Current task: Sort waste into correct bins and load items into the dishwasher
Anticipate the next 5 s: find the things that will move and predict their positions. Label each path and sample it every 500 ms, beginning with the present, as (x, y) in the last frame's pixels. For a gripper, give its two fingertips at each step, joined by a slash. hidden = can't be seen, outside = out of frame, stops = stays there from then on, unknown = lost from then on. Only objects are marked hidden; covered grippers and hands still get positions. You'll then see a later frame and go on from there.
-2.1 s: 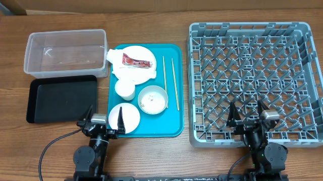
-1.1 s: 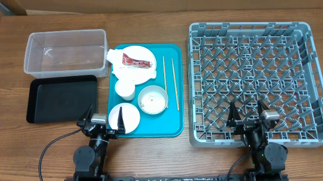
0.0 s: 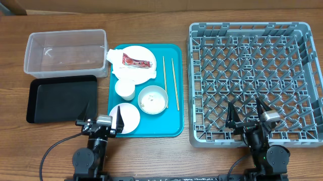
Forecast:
red wrapper: (137, 62) (137, 62) (137, 62) (137, 62) (136, 62) (91, 40) (60, 49) (58, 55) stops
crumpled white napkin: (131, 68) (131, 68) (131, 68) (131, 68) (131, 66) (100, 44) (76, 50) (82, 54) stops
robot's left gripper: (89, 102)/(118, 106) (78, 75)/(112, 81) (118, 29)/(138, 39) (133, 54)/(144, 70) (137, 67)/(137, 67) (105, 23)/(105, 23) (65, 47)/(70, 45) (54, 31)/(75, 25) (136, 72)/(153, 77) (161, 101)/(171, 110) (161, 113)/(164, 117)
robot's right gripper: (231, 102)/(257, 98) (241, 89)/(273, 83) (229, 66)/(257, 62) (220, 72)/(245, 69) (220, 72)/(245, 69) (220, 72)/(245, 69) (220, 71)/(245, 69) (220, 71)/(245, 69) (220, 74)/(245, 73) stops

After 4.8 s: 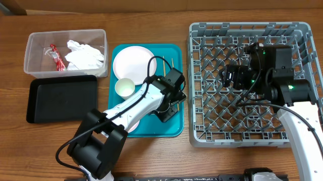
grey bowl: hidden (153, 101) (105, 92) (74, 88) (69, 85) (67, 76) (78, 65) (128, 61) (168, 81) (154, 99) (154, 99)
white rice: hidden hidden hidden (70, 97) (68, 103) (74, 100) stops
robot's left gripper: (160, 110)/(166, 117) (161, 113)/(161, 113) (133, 75)/(133, 75) (79, 87)/(79, 87) (68, 78)/(68, 78) (64, 71)/(64, 71) (62, 69)/(62, 69) (145, 59)/(145, 59) (163, 103)/(163, 103) (155, 103)/(164, 111) (122, 75)/(135, 77)
robot's right gripper: (221, 75)/(246, 75) (221, 75)/(246, 75) (221, 75)/(246, 75) (222, 73)/(247, 73) (222, 73)/(247, 74) (222, 74)/(247, 75) (222, 75)/(247, 76) (222, 77)/(247, 77) (222, 77)/(247, 78) (219, 77)/(242, 78) (210, 71)/(233, 73)

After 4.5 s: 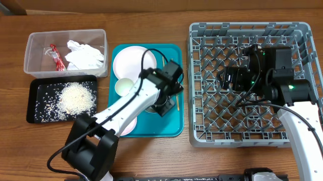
grey bowl: (154, 99) (154, 99) (154, 99) (155, 99) (158, 100) (161, 102) stops
white cup: (125, 89) (125, 89) (125, 89) (127, 86) (138, 73) (148, 59) (162, 60) (163, 60) (163, 59) (188, 64) (209, 104)
robot's left gripper: (155, 103)/(164, 111) (122, 75)/(135, 77) (106, 76)/(120, 76) (115, 89)/(125, 90) (126, 86)/(126, 86) (138, 59)/(138, 59) (152, 59)/(152, 59) (156, 61)/(156, 61) (156, 62)/(157, 60) (134, 52)/(136, 51) (111, 58)/(119, 57)
robot's right gripper: (219, 77)/(242, 78) (210, 71)/(233, 73) (185, 74)/(207, 75) (185, 74)/(207, 74) (180, 71)/(200, 70) (167, 69)/(177, 62) (166, 66)/(171, 52) (167, 68)/(168, 59) (164, 70)/(165, 59) (196, 61)/(204, 63) (211, 111)/(229, 114)

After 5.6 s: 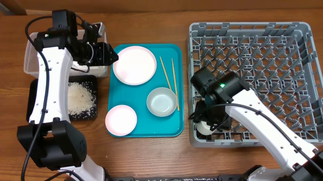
grey bowl: (161, 102) (161, 102) (161, 102) (159, 102) (168, 64) (201, 42) (216, 37) (206, 48) hidden hidden (203, 51)
robot's left gripper: (107, 59)/(118, 57) (99, 47)/(113, 46) (80, 37)/(107, 37) stops
robot's right gripper: (203, 123)/(222, 127) (179, 85)/(201, 89) (168, 99)/(183, 101) (175, 105)/(176, 105) (200, 54)/(200, 54) (234, 28)/(235, 28) (227, 38)/(227, 38) (203, 58)/(218, 53) (158, 56)/(185, 55) (145, 81)/(168, 81) (136, 110)/(151, 109)

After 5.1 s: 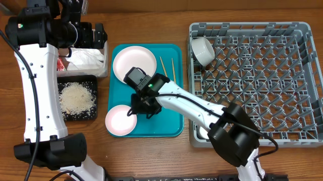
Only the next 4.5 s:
small pink dish: (121, 120) (126, 116) (147, 99) hidden hidden hidden (227, 72) (226, 77) (229, 65) (225, 70)
robot's right gripper: (136, 112)/(147, 112) (142, 118)/(142, 118) (166, 101)/(166, 101) (212, 94)/(212, 94) (225, 73)/(226, 73) (255, 65)/(256, 65) (238, 80)/(238, 80) (236, 86)/(237, 86) (242, 70)/(242, 70) (237, 72)/(237, 72)

